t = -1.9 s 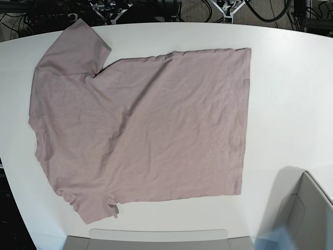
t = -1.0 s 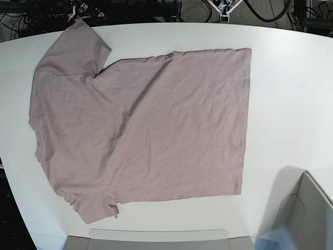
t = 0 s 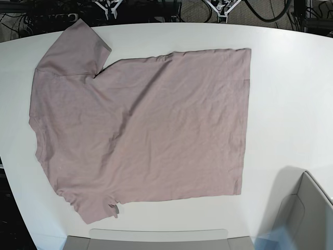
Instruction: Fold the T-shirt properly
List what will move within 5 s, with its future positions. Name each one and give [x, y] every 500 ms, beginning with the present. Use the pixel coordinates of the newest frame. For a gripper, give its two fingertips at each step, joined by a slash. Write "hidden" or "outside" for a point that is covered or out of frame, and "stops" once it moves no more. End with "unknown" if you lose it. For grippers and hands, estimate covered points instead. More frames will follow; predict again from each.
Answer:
robot's left gripper: [217, 0]/[217, 0] [220, 1]/[220, 1] outside outside outside [291, 20]/[290, 20] [269, 52]/[269, 52] [258, 56]/[254, 56] [258, 64]/[255, 63] [246, 65]/[240, 65] [253, 60]/[247, 61]
robot's right gripper: [114, 3]/[114, 3] [113, 1]/[113, 1] outside outside outside [83, 43]/[83, 43] [86, 80]/[83, 80] [49, 65]/[43, 62] [54, 47]/[49, 44] [71, 51]/[67, 48] [73, 50]/[68, 48]

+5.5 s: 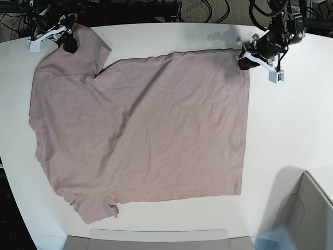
dusty pink T-shirt: [137, 125] [137, 125] [152, 108] [153, 115] [154, 124] [155, 130] [156, 133] [156, 135] [156, 136] stops
robot's left gripper: [245, 59]/[239, 59] [244, 58]/[243, 58] [269, 47]/[269, 47] [274, 59]/[274, 59] [276, 79]/[275, 79] [275, 94]/[274, 94] [273, 103]/[273, 103] [270, 112]/[270, 113] [268, 118]/[268, 118] stops
robot's right gripper: [73, 50]/[68, 48] [73, 52]/[72, 52] [56, 44]/[56, 44] [55, 62]/[55, 62] [65, 79]/[65, 79] [69, 107]/[68, 107] [69, 119]/[69, 119] [75, 131]/[74, 131] [75, 140]/[74, 140] [74, 148]/[74, 149] [84, 148]/[74, 150]

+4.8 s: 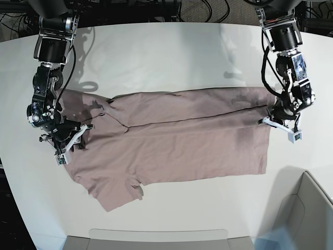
dusty pink T-shirt: [156, 138] [155, 138] [155, 138] [155, 138] [157, 122] [161, 102] [166, 90] [169, 85] [171, 83] stops
robot's left gripper: [268, 121]/[267, 121] [277, 126]/[276, 126] [257, 125]/[256, 125] [242, 99]/[242, 99] [247, 73]/[247, 73] [247, 46]/[247, 46] [259, 39]/[259, 39] [264, 43]/[264, 42] [290, 72]/[290, 72] [286, 78]/[286, 78] [286, 78]/[286, 78]
robot's right gripper: [82, 147]/[77, 148] [70, 164]/[59, 166] [68, 142]/[68, 142] [73, 117]/[73, 117] [69, 95]/[69, 95] [70, 69]/[70, 69] [73, 64]/[73, 64] [53, 72]/[53, 72] [53, 104]/[52, 104] [83, 138]/[82, 138] [69, 111]/[69, 111]

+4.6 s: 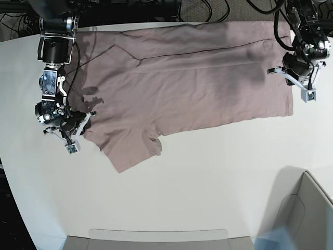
robot's left gripper: [286, 78]/[286, 78] [284, 77]/[283, 77] [284, 77]/[283, 77] [283, 77]/[283, 77] [279, 75]/[279, 75] [282, 86]/[282, 86] [281, 105]/[277, 105] [287, 109]/[283, 109] [278, 110]/[274, 110] [275, 110]/[275, 110] [276, 118]/[275, 118]
robot's right gripper: [80, 132]/[80, 132] [69, 105]/[68, 106] [63, 135]/[57, 136] [79, 154]/[71, 155] [96, 149]/[88, 150] [102, 148]/[94, 150] [104, 147]/[96, 148] [104, 146]/[96, 148] [103, 146]/[96, 148] [99, 147]/[99, 147] [101, 159]/[100, 159]

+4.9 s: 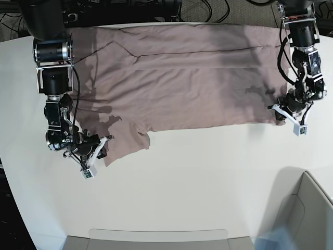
dusty pink T-shirt: [168, 82] [169, 77] [171, 72] [170, 67] [168, 62] stops
robot's left gripper: [275, 115]/[275, 115] [287, 111]/[286, 111] [288, 98]/[288, 98] [293, 86]/[293, 86] [291, 72]/[291, 71] [291, 64]/[290, 64] [295, 63]/[292, 62] [303, 62]/[299, 61] [296, 72]/[290, 72] [299, 65]/[293, 65] [303, 68]/[297, 68]
robot's right gripper: [102, 154]/[102, 155] [98, 156]/[98, 156] [85, 137]/[85, 137] [71, 113]/[71, 113] [65, 81]/[65, 81] [70, 64]/[69, 64] [73, 63]/[66, 68] [83, 62]/[76, 67] stops

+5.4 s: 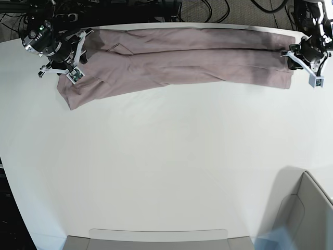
dusty pink T-shirt: [169, 61] [169, 61] [171, 62] [172, 63] [172, 64] [172, 63] [171, 61] [169, 60] [159, 60] [150, 61] [147, 61]
robot's left gripper: [293, 63]/[287, 63] [295, 56]/[289, 56] [288, 54]/[282, 54] [284, 59]/[278, 59] [269, 61]/[268, 61] [292, 60]/[291, 60] [302, 64]/[301, 64] [284, 64]/[283, 63] [219, 54]/[218, 53] [194, 62]/[193, 61] [178, 60]/[177, 59]
robot's right gripper: [84, 63]/[77, 68] [85, 62]/[78, 68] [87, 62]/[80, 68] [85, 62]/[78, 68] [85, 62]/[78, 68] [86, 65]/[79, 70] [87, 65]/[80, 71] [87, 65]/[80, 71] [89, 66]/[82, 71] stops

